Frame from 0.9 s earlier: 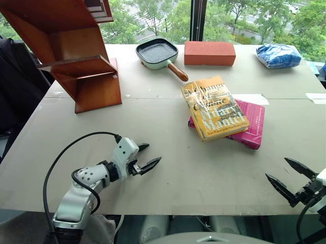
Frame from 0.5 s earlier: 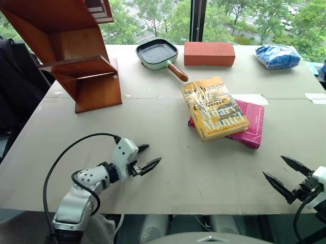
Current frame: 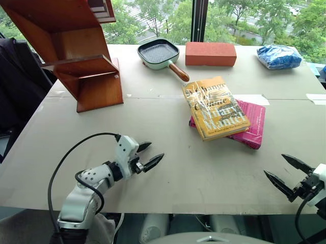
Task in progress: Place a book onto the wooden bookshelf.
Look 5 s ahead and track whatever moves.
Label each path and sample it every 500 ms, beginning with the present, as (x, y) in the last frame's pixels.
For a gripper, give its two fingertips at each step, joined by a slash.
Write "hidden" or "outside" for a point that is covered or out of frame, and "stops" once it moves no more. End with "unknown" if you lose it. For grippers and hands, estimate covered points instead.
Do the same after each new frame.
yellow book: (215, 108) (215, 108) (215, 108) (218, 107) (218, 89) (210, 15) (141, 29) (73, 42) (68, 47) (68, 47) (65, 50)
left gripper: (152, 143)/(165, 154) (189, 132)/(193, 130) (201, 133)/(208, 126) (210, 134)/(217, 128) (210, 124)/(214, 120) (169, 35)/(177, 42) (106, 43)/(111, 41) (43, 52)/(46, 39) (40, 58)/(43, 44) (34, 62)/(37, 38) (113, 113)/(129, 117)
right gripper: (263, 170)/(281, 154) (253, 161)/(269, 136) (253, 154)/(272, 126) (260, 152)/(282, 132) (259, 143)/(283, 124) (258, 93)/(280, 75) (238, 84)/(256, 66) (219, 74)/(233, 56) (215, 77)/(231, 59) (216, 76)/(231, 58) (227, 135)/(240, 117)

